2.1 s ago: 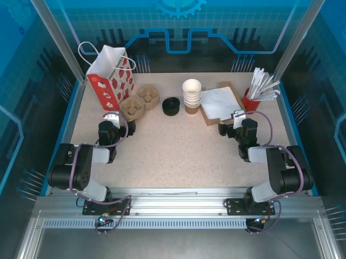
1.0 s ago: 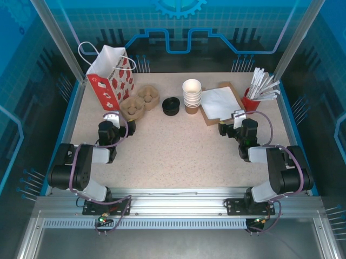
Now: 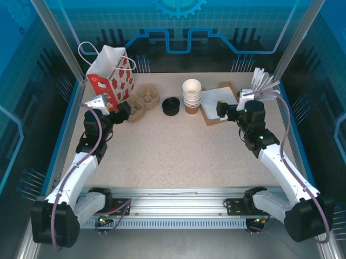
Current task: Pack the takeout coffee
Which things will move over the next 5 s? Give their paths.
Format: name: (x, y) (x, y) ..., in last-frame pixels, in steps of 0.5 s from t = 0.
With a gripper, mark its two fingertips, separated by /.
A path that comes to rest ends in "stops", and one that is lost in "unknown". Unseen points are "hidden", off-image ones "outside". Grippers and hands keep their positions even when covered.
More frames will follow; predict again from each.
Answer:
white paper cup: (192, 90) (192, 90) (192, 90) (192, 90) (192, 90) (192, 90) (192, 90) (191, 87) (191, 84) (187, 116) (179, 142)
robot's left gripper: (108, 107)/(125, 102) (138, 98)/(154, 98) (154, 97)/(168, 97) (156, 96)/(170, 97) (156, 95)/(170, 96) (156, 95)/(170, 96) (156, 96)/(170, 97) (156, 97)/(170, 98) (154, 95)/(168, 96) (143, 118)/(158, 118) (141, 121)/(156, 121)
robot's right gripper: (222, 101)/(243, 101) (196, 91)/(213, 87) (196, 83)/(206, 81) (198, 84)/(204, 83) (198, 84)/(202, 83) (198, 84)/(202, 84) (199, 85)/(201, 84) (199, 82)/(200, 82) (203, 66)/(203, 66) (195, 111)/(196, 110) (186, 134)/(187, 134)

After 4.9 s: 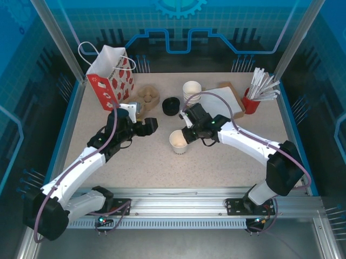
black plastic lid: (171, 105) (171, 105) (171, 105) (171, 105) (171, 105) (171, 105) (171, 105) (170, 103) (168, 99) (170, 108) (172, 112)
robot's left gripper: (141, 121)/(156, 121) (141, 120)/(156, 120) (151, 116)/(165, 116) (169, 109)/(178, 115) (173, 106)/(179, 114) (175, 103)/(180, 110) (175, 106)/(176, 108) (173, 105)/(174, 106) (169, 95)/(171, 96) (170, 103)/(171, 102) (173, 105)/(174, 104)
robot's right gripper: (186, 133)/(187, 133) (184, 136)/(188, 134) (184, 126)/(195, 121) (204, 122)/(216, 118) (203, 124)/(216, 121) (203, 125)/(215, 122) (203, 125)/(215, 122) (203, 126)/(215, 123) (198, 121)/(210, 117) (182, 120)/(191, 112) (175, 114)/(182, 108)

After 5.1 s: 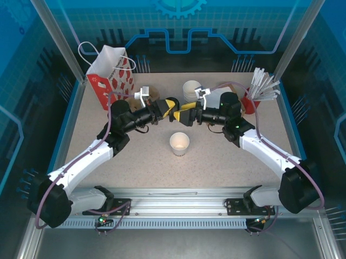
black plastic lid: (172, 112) (172, 112) (172, 113) (172, 113) (173, 114) (185, 117) (187, 133) (182, 140) (180, 141) stops
robot's left gripper: (174, 104)/(174, 104) (174, 104)/(174, 104) (174, 105)/(174, 104) (174, 105)/(174, 104) (174, 106)/(174, 105) (166, 110)/(168, 105) (144, 122)/(155, 120) (137, 132)/(150, 131) (136, 133)/(149, 132) stops
robot's right gripper: (175, 113)/(182, 108) (174, 114)/(179, 108) (174, 113)/(177, 108) (173, 113)/(176, 108) (174, 113)/(177, 109) (184, 117)/(190, 114) (184, 136)/(194, 129) (179, 143)/(189, 135) (176, 143)/(184, 135) stops

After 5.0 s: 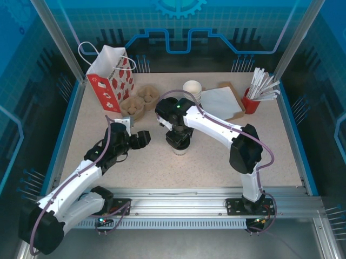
robot's left gripper: (135, 135)/(148, 134) (134, 140)/(147, 138) (135, 143)/(147, 140) (137, 143)/(149, 140) (138, 141)/(150, 138) (149, 140)/(158, 138) (156, 141)/(165, 138) (161, 141)/(170, 139) stops
robot's right gripper: (176, 144)/(184, 135) (177, 146)/(184, 137) (175, 145)/(183, 135) (173, 147)/(183, 135) (173, 146)/(184, 134) (171, 145)/(182, 133) (175, 143)/(187, 134) (180, 141)/(189, 138) (180, 143)/(187, 140) (179, 144)/(184, 142) (179, 140)/(186, 139)

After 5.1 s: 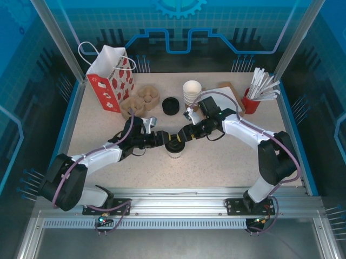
white paper cup: (175, 147) (175, 147) (175, 147) (175, 147) (177, 146) (185, 146) (195, 145) stops
black plastic lid: (175, 144) (175, 144) (175, 144) (175, 144) (177, 143) (185, 143) (195, 142) stops
robot's left gripper: (163, 140)/(170, 138) (160, 134)/(169, 132) (146, 129)/(158, 129) (160, 145)/(171, 141) (166, 148)/(175, 145) (175, 145)/(183, 143) (188, 144)/(196, 142) (152, 110)/(165, 110) (132, 97)/(144, 100) (135, 96)/(143, 100) (137, 97)/(143, 101)
robot's right gripper: (179, 139)/(186, 137) (182, 134)/(195, 128) (180, 136)/(194, 124) (187, 137)/(202, 128) (187, 138)/(202, 129) (190, 135)/(204, 127) (204, 124)/(220, 120) (193, 125)/(209, 117) (188, 123)/(203, 115) stops

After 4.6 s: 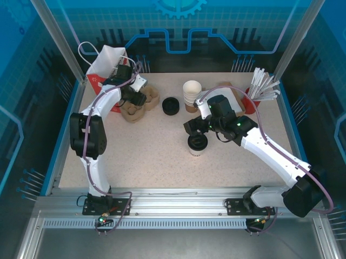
brown pulp cup carrier: (139, 102) (139, 103) (139, 103) (139, 104) (140, 104) (141, 101) (142, 99) (161, 139) (169, 149) (171, 149) (173, 148)
robot's left gripper: (135, 97)/(143, 101) (137, 97)/(143, 101) (137, 99)/(143, 103) (137, 99)/(143, 103) (138, 100)/(142, 103) (137, 95)/(141, 98) (140, 96)/(145, 99) (160, 143)/(166, 145) (166, 149)/(172, 151) (170, 147)/(177, 149) (166, 141)/(177, 144)
robot's right gripper: (187, 124)/(202, 115) (188, 124)/(203, 116) (188, 124)/(203, 116) (188, 124)/(203, 116) (188, 124)/(203, 116) (188, 125)/(203, 116) (191, 125)/(207, 116) (201, 123)/(218, 116) (201, 127)/(218, 119) stops

